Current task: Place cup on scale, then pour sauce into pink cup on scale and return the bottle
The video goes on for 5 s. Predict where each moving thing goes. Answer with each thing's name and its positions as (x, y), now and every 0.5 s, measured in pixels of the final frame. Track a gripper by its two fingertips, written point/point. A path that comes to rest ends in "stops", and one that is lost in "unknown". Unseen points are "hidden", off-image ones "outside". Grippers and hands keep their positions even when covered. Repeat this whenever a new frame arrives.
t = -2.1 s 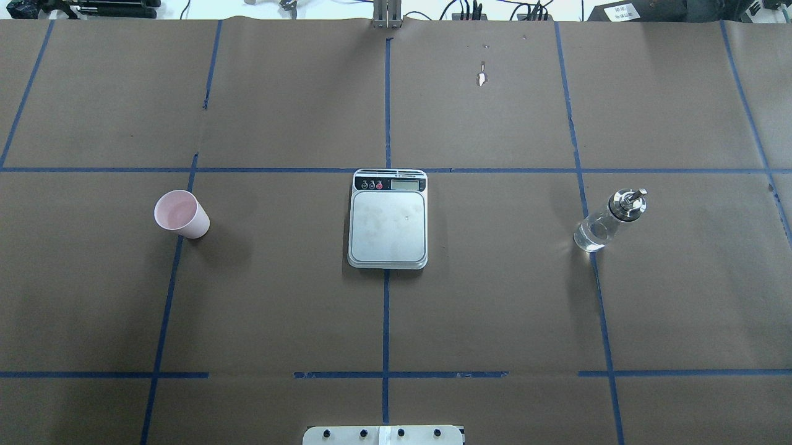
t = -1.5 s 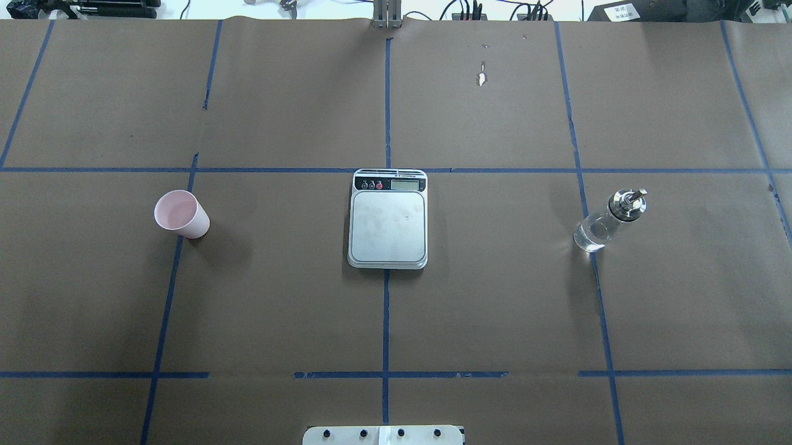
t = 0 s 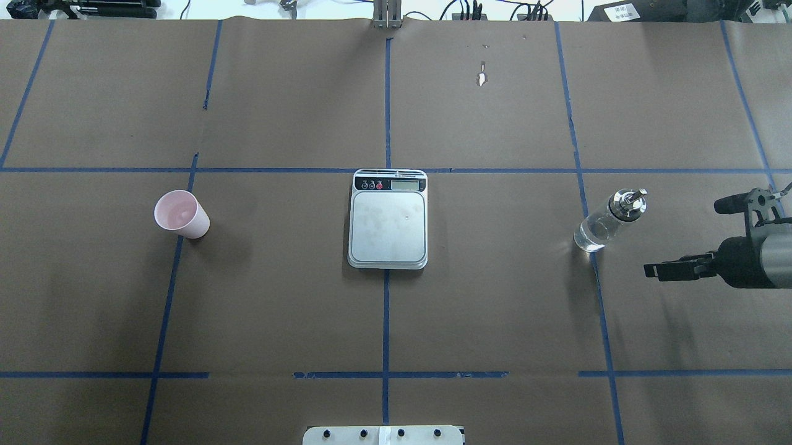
pink cup: (182, 214) (182, 214) (182, 214) (182, 214) (182, 214) (182, 214) (182, 214) (199, 203) (243, 191) (306, 190) (340, 196)
robot's left gripper: outside outside outside/(8, 172) (80, 188)/(119, 197) (122, 198)/(164, 205) (137, 204)/(176, 211) (150, 211)/(170, 215) (171, 208)/(172, 208) (217, 187)/(218, 187) (285, 190)/(286, 190) (330, 202)/(332, 202)
robot's right gripper: (649, 270)/(685, 261) (633, 271)/(669, 264) (646, 275)/(682, 268) (655, 268)/(692, 262) stops

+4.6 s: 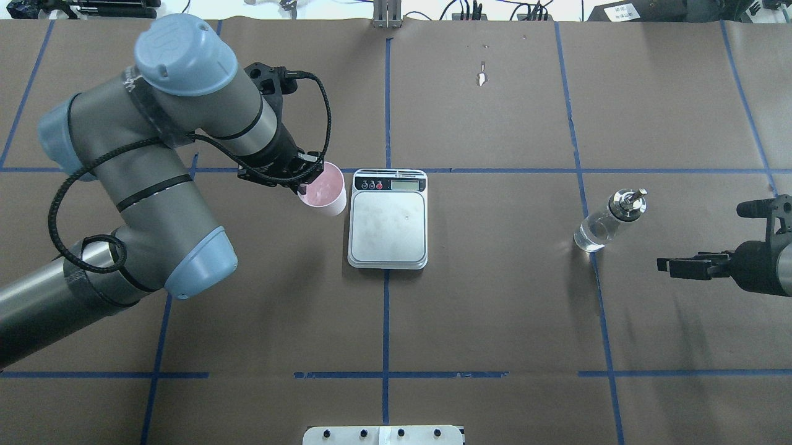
pink cup: (323, 189) (350, 199) (374, 203) (383, 204) (386, 209) stops
robot's left gripper: (299, 190)/(301, 190) (344, 203)/(345, 203) (361, 197)/(362, 196) (363, 205)/(365, 205) (364, 206)/(365, 206) (364, 207)/(365, 207) (366, 207)/(367, 207) (362, 209)/(379, 209) (349, 193)/(382, 191) (297, 164)/(331, 163) (279, 162)/(312, 161)
robot's right gripper: (659, 264)/(697, 259) (659, 264)/(697, 259) (659, 264)/(697, 258) (659, 264)/(697, 258) (659, 264)/(697, 259) (659, 264)/(697, 258) (659, 264)/(697, 258) (659, 264)/(697, 258) (655, 260)/(693, 254) (624, 264)/(660, 256) (616, 270)/(655, 260)

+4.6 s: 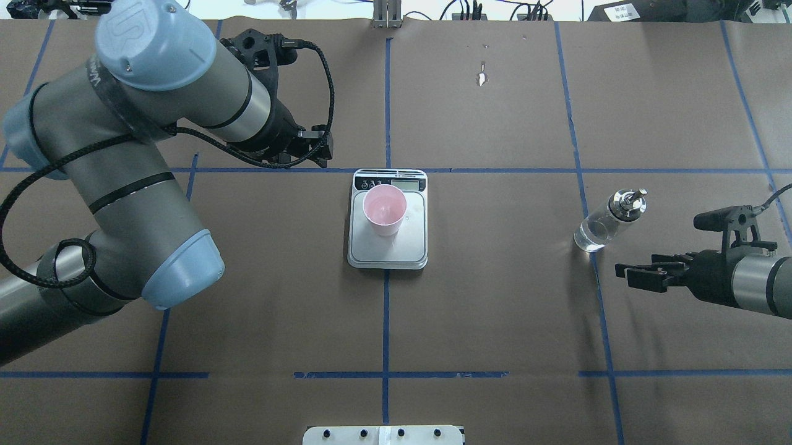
robot's left gripper: (291, 163)/(325, 162) (274, 161)/(306, 160) (262, 160)/(295, 158) (256, 160)/(289, 159) stops
robot's right gripper: (618, 269)/(652, 260) (614, 269)/(653, 258) (608, 261)/(650, 249) (608, 255)/(652, 245) (598, 248)/(642, 239) (599, 245)/(643, 239) (585, 245)/(629, 240) (582, 245)/(626, 240) (583, 243)/(627, 238) (587, 234)/(631, 230) (583, 229)/(627, 225)

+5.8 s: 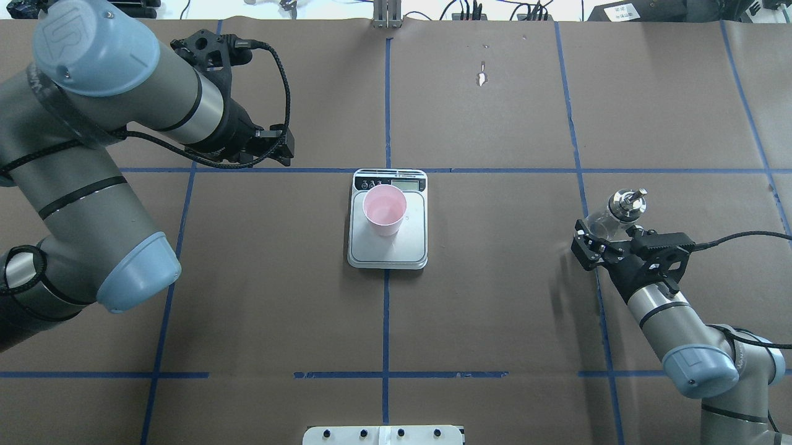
clear glass bottle with metal spout: (608, 222) (609, 220) (606, 207) (552, 187) (496, 178) (484, 191) (480, 197) (473, 197) (469, 191) (473, 185) (472, 183)
robot's left gripper: (254, 161)/(288, 160) (254, 161)/(289, 159) (254, 159)/(290, 158) (231, 157)/(267, 155) (194, 150)/(230, 151) (178, 145)/(214, 147) (179, 148)/(216, 150) stops
robot's right gripper: (579, 223)/(621, 219) (582, 219)/(613, 216) (578, 206)/(610, 203) (534, 189)/(569, 184) (475, 183)/(509, 172) (482, 198)/(508, 180) (487, 203)/(503, 180) (485, 201)/(496, 178) (484, 195)/(492, 172) (492, 189)/(495, 165) (490, 185)/(491, 161)

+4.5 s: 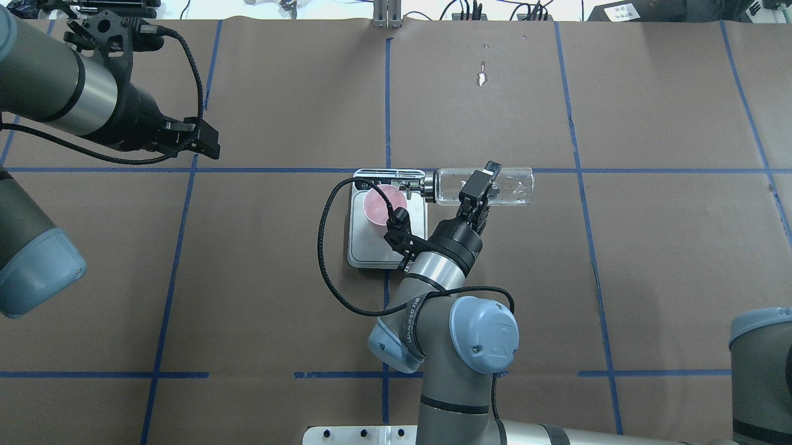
clear glass bottle with metal spout: (473, 185) (472, 183) (470, 181) (469, 179) (476, 177) (491, 180) (510, 175) (550, 169) (582, 170) (596, 175) (604, 179)
robot's right gripper: (492, 189)/(495, 165) (490, 185)/(491, 161) (491, 182)/(490, 158) (491, 180)/(491, 157) (495, 180)/(503, 157) (494, 186)/(516, 167) (512, 184)/(545, 169) (548, 176)/(584, 168) (557, 174)/(589, 176) (579, 177)/(610, 179) (577, 179)/(609, 180)

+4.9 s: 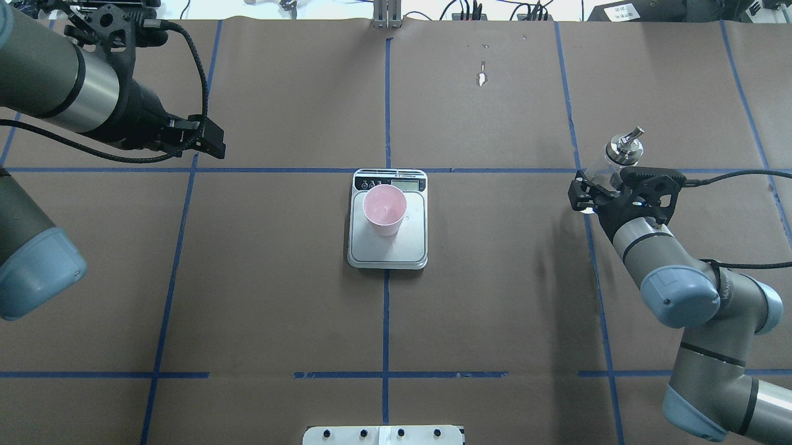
clear glass bottle with metal spout: (605, 177) (598, 188) (594, 196) (593, 202) stops
robot's left gripper: (184, 150)/(223, 152) (183, 151)/(222, 153) (183, 151)/(222, 152) (183, 150)/(222, 152) (182, 151)/(221, 153) (181, 151)/(221, 153) (181, 152)/(220, 154) (180, 154)/(219, 155) (166, 143)/(205, 146) (72, 113)/(112, 123) outside
robot's right gripper: (578, 177)/(610, 179) (571, 188)/(603, 189) (568, 193)/(600, 195) (568, 197)/(600, 198) (564, 202)/(605, 203) (558, 219)/(603, 219) (577, 245)/(624, 242) (607, 267)/(655, 261) (670, 261)/(716, 249) (756, 211)/outside outside

